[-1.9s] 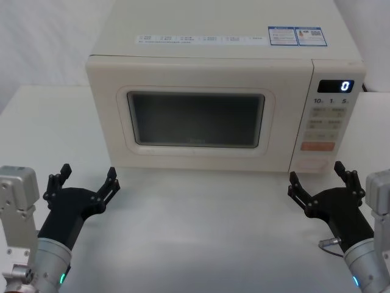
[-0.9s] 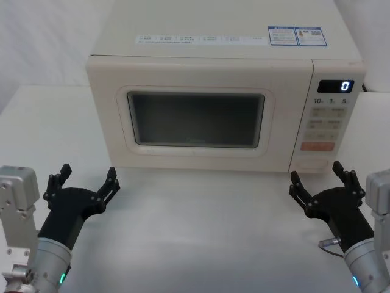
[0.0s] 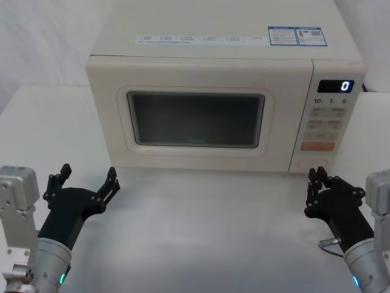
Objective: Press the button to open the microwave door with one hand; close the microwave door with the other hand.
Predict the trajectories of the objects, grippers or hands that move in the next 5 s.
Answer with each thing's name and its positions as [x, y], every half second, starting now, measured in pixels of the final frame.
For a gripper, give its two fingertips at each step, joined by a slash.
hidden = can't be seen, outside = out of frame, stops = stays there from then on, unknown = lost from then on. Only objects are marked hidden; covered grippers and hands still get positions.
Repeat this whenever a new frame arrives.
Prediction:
right gripper: [313, 170]/[320, 168] [314, 171]/[320, 170] [316, 172]/[320, 171] [325, 172]/[329, 171] [317, 171]/[321, 170] [312, 171]/[316, 170] [312, 168]/[315, 167] [311, 165]/[315, 164] [311, 163]/[314, 162] [310, 162]/[314, 161] [307, 161]/[311, 160]

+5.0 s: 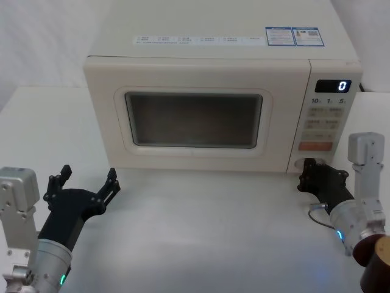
white microwave door: [197, 115] [186, 153] [137, 176] [123, 179] stops
right gripper: [307, 161]/[311, 160] [303, 160]/[307, 159] [307, 160]/[311, 160] [315, 166]/[319, 166] [342, 161]/[346, 160] [370, 149]/[373, 148] [381, 138]/[386, 137] [374, 137]/[387, 136] [367, 137]/[389, 135] [364, 138]/[389, 136] [361, 139]/[389, 136]

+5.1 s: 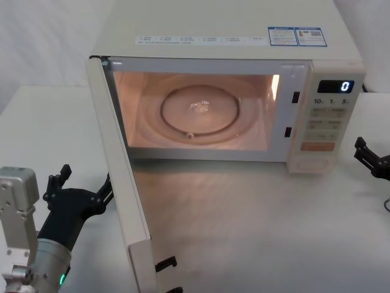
white microwave door: [123, 179] [123, 179] [123, 179] [123, 179] [123, 179] [123, 179] [123, 179] [123, 179] [123, 179] [141, 177] [179, 164]
left gripper: [68, 167]/[112, 170] [68, 167]/[112, 170] [74, 167]/[105, 168] [81, 168]/[97, 169] [86, 169]/[90, 169] [78, 167]/[83, 167] [40, 168]/[45, 168] [37, 171]/[41, 174] [71, 179]/[75, 184] [129, 179]/[132, 185] [200, 159]/[203, 165]

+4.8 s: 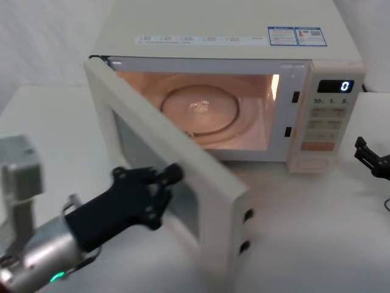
white microwave door: [169, 174] [188, 152] [196, 139] [199, 132] [200, 126] [199, 122] [199, 119] [200, 117] [200, 115] stops
left gripper: [176, 168]/[179, 174] [225, 147]/[228, 152] [255, 132]/[258, 136] [268, 121]/[271, 124] [267, 109]/[270, 112] [274, 98]/[277, 101] [278, 92]/[281, 95] [279, 88]/[282, 91] [280, 85]/[283, 88] [281, 83]/[284, 86] [281, 80]/[285, 83]

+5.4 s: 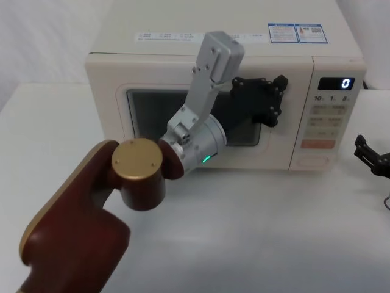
left gripper: [282, 78]/[285, 81] [246, 107]/[249, 109] [170, 124]/[174, 125] [84, 138]/[88, 139] [45, 156]/[49, 156] [48, 162]/[52, 163] [54, 161]/[58, 162] [54, 161]/[58, 162] [48, 159]/[66, 159] [39, 160]/[75, 161] [34, 160]/[79, 162]

